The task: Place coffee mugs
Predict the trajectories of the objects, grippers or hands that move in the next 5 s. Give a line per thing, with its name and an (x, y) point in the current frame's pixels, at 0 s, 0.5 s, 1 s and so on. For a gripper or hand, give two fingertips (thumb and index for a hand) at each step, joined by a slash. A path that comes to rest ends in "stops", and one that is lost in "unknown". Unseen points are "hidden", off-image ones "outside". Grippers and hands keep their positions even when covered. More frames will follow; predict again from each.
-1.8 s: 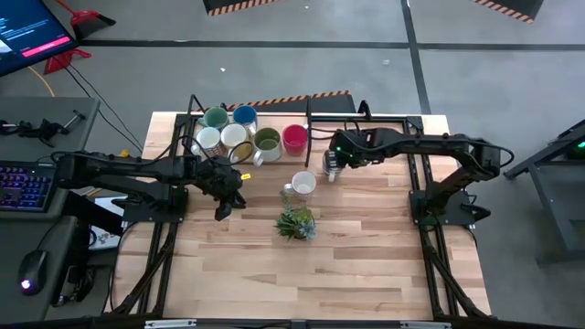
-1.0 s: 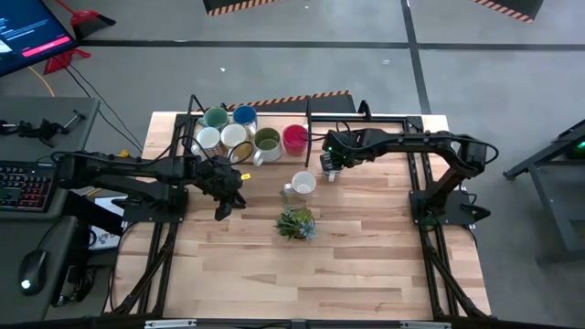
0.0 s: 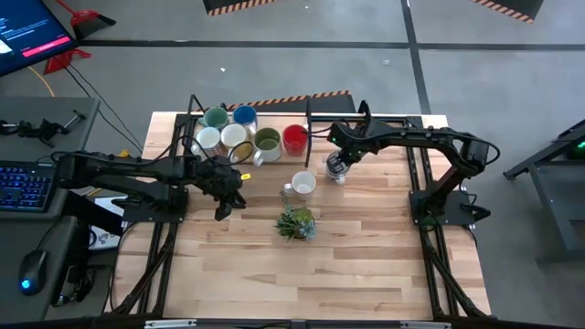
white mug with blue pattern: (337, 166) (345, 166) (352, 165) stops
robot's right gripper: (346, 160)/(346, 160) (345, 160)/(345, 160) (344, 161)/(344, 161) (346, 161)/(346, 161) (346, 161)/(346, 161) (346, 157)/(345, 155) (350, 154)/(346, 148) stops

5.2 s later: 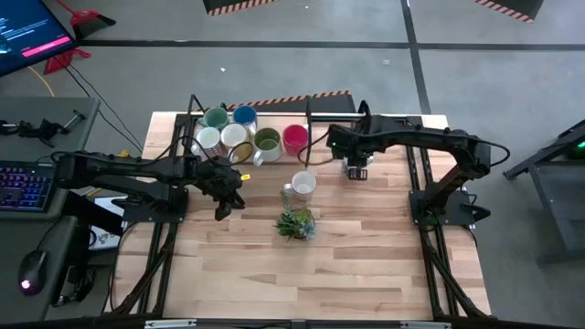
white mug with blue pattern: (355, 162) (355, 162) (355, 162) (355, 162) (355, 162) (355, 162) (355, 162) (355, 162) (350, 147) (342, 123) (328, 108)
robot's right gripper: (353, 157)/(353, 150) (384, 162)/(388, 156) (381, 173)/(385, 169) (356, 174)/(360, 170) (351, 172)/(354, 168) (346, 166)/(350, 162) (344, 167)/(348, 163) (341, 170)/(345, 165) (342, 171)/(343, 170) (340, 154)/(340, 154) (320, 107)/(320, 107)

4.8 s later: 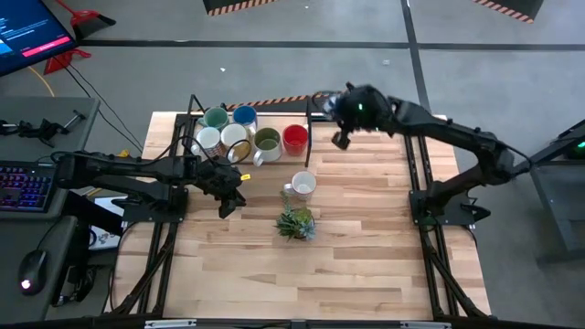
white mug with blue pattern: (336, 109) (315, 107) (294, 105) (291, 107) (294, 111) (294, 111) (296, 113) (299, 113) (302, 113) stops
human hand: outside outside (311, 319)/(314, 312) (314, 318)/(316, 311) (318, 321)/(321, 313) (317, 319)/(320, 312) (319, 321)/(322, 314) (323, 322)/(325, 316) stops
robot's right gripper: (333, 120)/(333, 120) (299, 100)/(299, 100) (286, 113)/(286, 113) (288, 116)/(288, 116) (292, 120)/(292, 120) (292, 120)/(292, 120) (294, 123)/(294, 123) (297, 125)/(297, 125) (302, 125)/(302, 125) stops

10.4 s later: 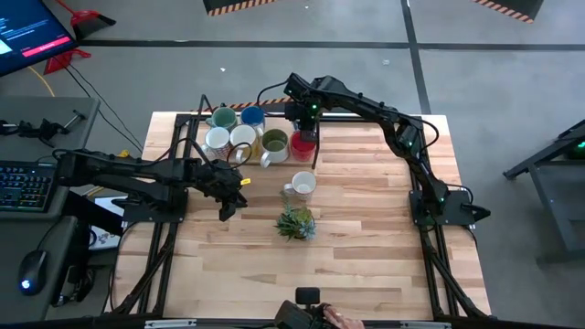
robot's right gripper: (301, 128)/(301, 124) (301, 129)/(301, 125) (299, 127)/(299, 123) (299, 129)/(300, 125) (298, 129)/(298, 124) (298, 122)/(299, 118) (315, 120)/(316, 115) (322, 122)/(322, 118) (342, 123)/(343, 118) (365, 145)/(367, 141) (352, 176)/(354, 173)

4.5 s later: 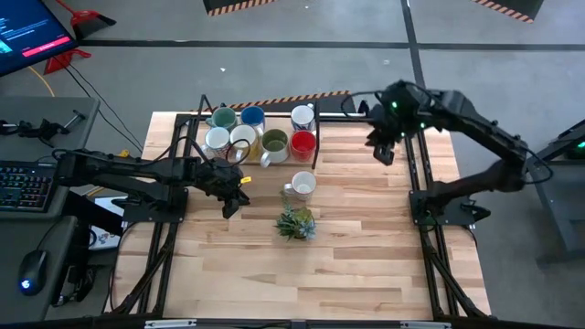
robot's left gripper: (249, 200)/(250, 203) (249, 200)/(250, 203) (253, 200)/(253, 203) (233, 206)/(233, 209) (224, 195)/(224, 197) (223, 190)/(224, 193) stops
robot's right gripper: (366, 143)/(367, 139) (354, 174)/(355, 171) (340, 184)/(340, 181) (337, 179)/(337, 176) (334, 174)/(336, 171) (317, 159)/(319, 146) (293, 134)/(296, 122) (279, 139)/(279, 127) (272, 162)/(271, 150) (270, 170)/(269, 162) (269, 165)/(269, 160)

